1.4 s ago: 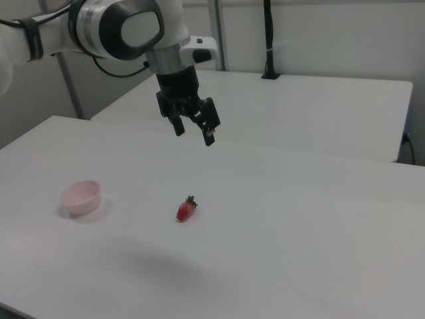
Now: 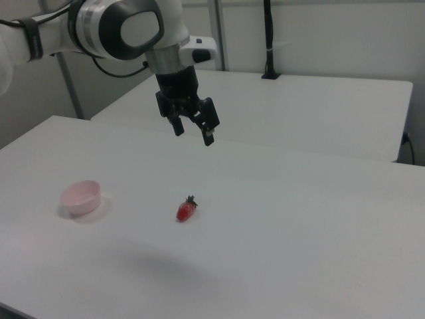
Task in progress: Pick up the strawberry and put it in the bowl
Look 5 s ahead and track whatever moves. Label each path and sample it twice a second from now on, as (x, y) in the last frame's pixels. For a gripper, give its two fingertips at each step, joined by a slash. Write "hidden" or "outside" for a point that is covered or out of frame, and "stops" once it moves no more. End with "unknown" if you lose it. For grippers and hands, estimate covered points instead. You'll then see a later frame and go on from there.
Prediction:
red strawberry: (187, 209) (187, 209) (187, 209) (187, 209) (187, 209) (187, 209) (187, 209) (155, 188) (115, 161) (81, 142) (80, 165)
gripper: (209, 143)/(182, 134) (202, 144)/(173, 137) (190, 161)/(162, 156) (185, 181)/(161, 177) (196, 199)/(175, 196) (200, 212)/(181, 209) (197, 213)/(186, 211) (194, 175)/(182, 174) (157, 140)/(145, 140) (85, 143)/(73, 143) (81, 173)/(69, 174)

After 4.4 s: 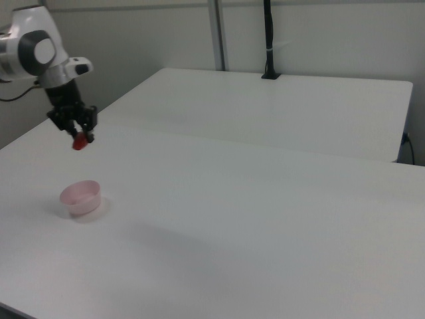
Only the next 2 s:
red strawberry: (81, 139) (80, 161) (78, 183) (78, 197) (78, 197)
gripper: (92, 141)/(81, 142) (79, 166)/(68, 166) (87, 187)/(70, 188) (101, 163)/(77, 161) (141, 135)/(116, 130)

